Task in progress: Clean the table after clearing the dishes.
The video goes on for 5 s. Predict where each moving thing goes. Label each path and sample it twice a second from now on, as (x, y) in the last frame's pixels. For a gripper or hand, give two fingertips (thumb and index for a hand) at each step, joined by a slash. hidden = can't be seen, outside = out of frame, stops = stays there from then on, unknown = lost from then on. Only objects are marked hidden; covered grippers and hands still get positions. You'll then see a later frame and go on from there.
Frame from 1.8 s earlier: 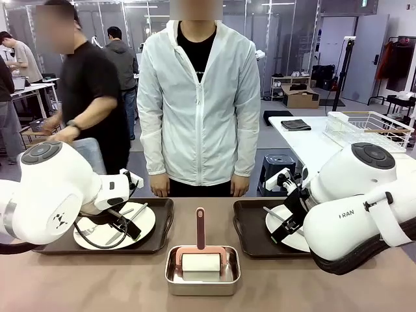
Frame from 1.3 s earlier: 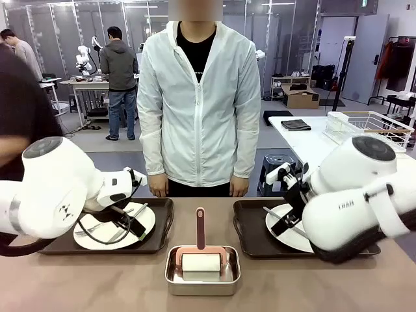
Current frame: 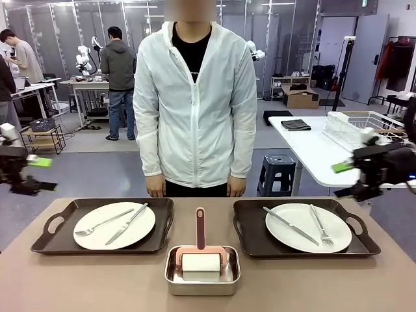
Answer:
dark brown tray: (302, 228) (302, 228) (302, 228) (302, 228) (302, 228) (302, 228) (296, 222) (279, 206) (265, 185) (291, 154) (303, 145)
white plate: (308, 228) (308, 228) (308, 228) (308, 228) (308, 228) (308, 228) (302, 221) (286, 202) (271, 179) (291, 150) (302, 141)
silver knife: (291, 226) (291, 226) (291, 226) (291, 226) (291, 226) (291, 226) (287, 220) (275, 204) (264, 182) (289, 152) hidden
silver fork: (321, 226) (321, 226) (321, 226) (321, 226) (321, 226) (321, 226) (314, 218) (296, 198) (276, 175) (291, 146) hidden
hand on the left: (164, 193)/(161, 198) (163, 194)/(159, 199) (159, 195)/(155, 200) (173, 192)/(171, 197) (199, 187)/(201, 192) (231, 202)/(229, 210) (232, 204)/(229, 212) (222, 198)/(221, 206) (219, 185)/(220, 191) (264, 159)/(262, 165) (285, 150)/(282, 156)
hand on the right: (228, 194)/(232, 198) (226, 194)/(230, 198) (222, 193)/(226, 197) (233, 190)/(236, 196) (255, 187)/(256, 194) (324, 191)/(333, 196) (321, 198)/(331, 199) (292, 180)/(300, 180) (264, 161)/(270, 161) (271, 139)/(275, 141) outside
robot's left gripper: (59, 166)/(65, 186) outside/(4, 192) outside outside stops
robot's right gripper: (328, 195)/(326, 171) (401, 196)/(408, 169) outside outside outside outside outside outside outside outside (394, 197)/(396, 179)

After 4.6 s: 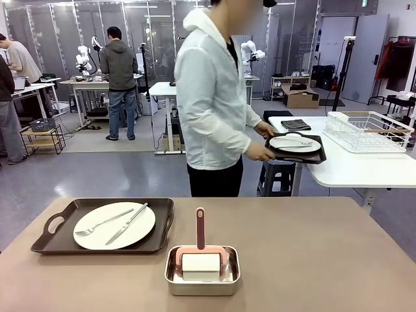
dark brown tray: (296, 148) (305, 145) (315, 141) hidden hidden hidden (315, 140) stops
white plate: (295, 144) (304, 140) (312, 137) hidden hidden hidden (312, 137) stops
silver knife: (294, 146) hidden hidden hidden hidden hidden hidden (311, 136) (311, 136) hidden hidden
silver fork: (294, 140) hidden hidden hidden hidden hidden (313, 135) (313, 135) (313, 135) hidden hidden
hand on the left: (273, 154)/(270, 160) (288, 149)/(285, 155) (304, 144)/(300, 150) outside outside outside (315, 128)/(312, 133) (306, 118)/(303, 122) outside outside outside
hand on the right: (272, 135)/(276, 136) outside outside (281, 119)/(284, 122) outside (281, 122)/(284, 126) outside outside outside outside outside
robot's right gripper: outside (375, 193)/(376, 178) (296, 199)/(294, 201) (264, 220)/(263, 230) (266, 220)/(264, 230) (262, 220)/(261, 230) (226, 217)/(224, 228) (209, 215)/(208, 225) (202, 220)/(199, 230) (200, 229)/(198, 237) (200, 233)/(199, 237)

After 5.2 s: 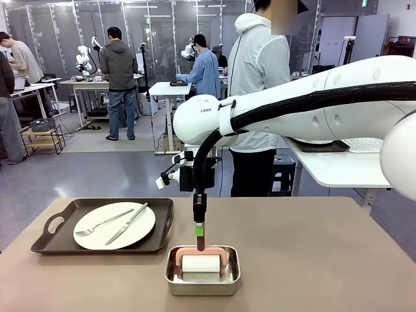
pink lint roller: (201, 250) (200, 249) (221, 239) (247, 227) (263, 217) (260, 219) (262, 222) (261, 223) (268, 226) (286, 229) (313, 227)
hand on the left: outside outside outside outside (300, 102)/(298, 109) outside outside (338, 94)/(337, 101) (341, 102)/(341, 107) (317, 103)/(316, 109) (302, 101)/(300, 108)
robot's right gripper: (200, 233)/(199, 235) (199, 233)/(199, 234) (205, 206)/(203, 208) (258, 192)/(254, 192) (276, 205)/(271, 203) (277, 205)/(271, 203) (273, 211)/(268, 208) (273, 212)/(268, 208) (278, 219)/(274, 215) (297, 221)/(293, 217) (328, 220)/(324, 216)

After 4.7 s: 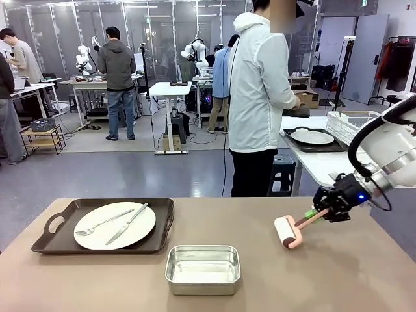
pink lint roller: (296, 229) (324, 226) (351, 224) (388, 224) (391, 214) (393, 215) (393, 215) (389, 212) (361, 201) (289, 201) (218, 201)
white plate: (312, 137) (312, 137) (312, 137) (312, 137) (302, 121) (319, 122) (321, 118) (315, 112) (351, 103) (363, 110) (374, 116)
dark gray cloth: (295, 111) (298, 112) (292, 116) hidden (305, 112) (306, 112) (307, 121) (315, 110) (298, 119) (292, 120) (286, 121)
hand on the left: (300, 101)/(297, 108) (304, 101)/(302, 107) (311, 105)/(307, 112) (319, 140)/(316, 146) (311, 118)/(308, 123) (315, 118)/(310, 123) (317, 115)/(311, 121) (319, 105)/(311, 112) (344, 100)/(337, 107) (358, 99)/(352, 106) (373, 98)/(366, 104)
robot's right gripper: (308, 221)/(304, 217) (340, 218)/(335, 215) (365, 214)/(359, 211) (397, 211)/(390, 209) (404, 199)/(395, 198) (405, 200)/(396, 198) (405, 200)/(396, 198) (405, 200)/(396, 198) (378, 181)/(371, 181) (290, 174)/(286, 177) (217, 178)/(215, 183)

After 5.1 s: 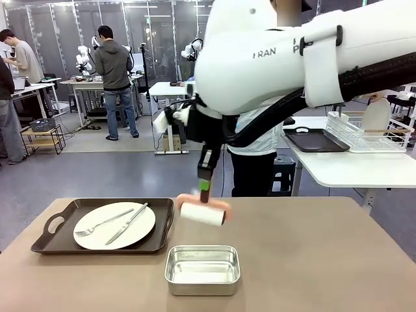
pink lint roller: (203, 201) (198, 239) (197, 236) (196, 239) (196, 250) (198, 254) (200, 251) stops
hand on the left: (376, 97)/(369, 104) outside outside (274, 153)/(267, 157) outside outside (172, 175)/(168, 180) (174, 185)/(171, 190) (176, 193)/(172, 198) (166, 194)/(162, 199) (151, 195)/(147, 200)
hand on the right: outside outside outside outside (255, 154)/(261, 157) outside (251, 176)/(254, 182) (248, 187)/(251, 192) (246, 196)/(250, 201) (239, 196)/(243, 200) (220, 195)/(225, 200)
robot's right gripper: (207, 182)/(205, 187) (197, 219)/(195, 225) (196, 216)/(195, 222) (195, 220)/(194, 225) (195, 232)/(194, 237) (197, 236)/(196, 241) (199, 234)/(198, 238) (198, 232)/(198, 240) (200, 225)/(199, 238) (202, 204)/(200, 223) (204, 201)/(201, 220)

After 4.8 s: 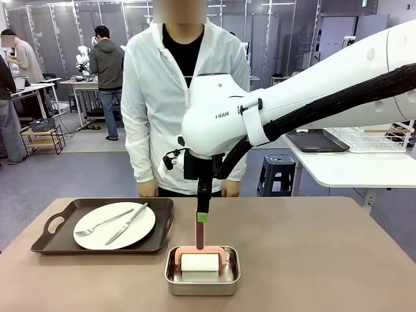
dark brown tray: (107, 226) (107, 226) (107, 226) (107, 226) (107, 226) (107, 226) (107, 226) (107, 226) (112, 223) (121, 218) (168, 199)
white plate: (114, 226) (114, 226) (114, 226) (114, 226) (114, 226) (114, 226) (114, 226) (114, 226) (119, 223) (127, 218) (172, 198)
silver knife: (127, 224) (127, 224) (127, 224) (127, 224) (127, 224) (127, 224) (127, 224) (127, 224) (130, 221) (136, 216) (174, 198)
silver fork: (103, 223) (103, 223) (103, 223) (103, 223) (103, 223) (103, 223) (103, 223) (103, 223) (107, 220) (114, 216) (158, 198)
hand on the left: (157, 194)/(153, 200) (142, 196)/(138, 201) (157, 195)/(153, 200) (166, 195)/(162, 199) (165, 195)/(161, 199) (164, 194)/(160, 199) (159, 194)/(155, 199) (125, 189)/(121, 196) (100, 189)/(95, 195) (92, 193)/(84, 198) (121, 185)/(114, 191)
hand on the right: (222, 195)/(227, 200) (217, 196)/(222, 200) (227, 196)/(232, 200) (233, 196)/(237, 200) (232, 196)/(236, 200) (231, 196)/(235, 200) (229, 196)/(234, 200) (214, 188)/(217, 194) (197, 185)/(200, 192) (187, 190)/(192, 195) (208, 178)/(214, 183)
robot's right gripper: (204, 201)/(201, 220) (203, 202)/(200, 221) (203, 202)/(200, 221) (198, 177)/(189, 181) (239, 164)/(233, 145) (324, 171)/(328, 143) (401, 194)/(403, 164) outside stops

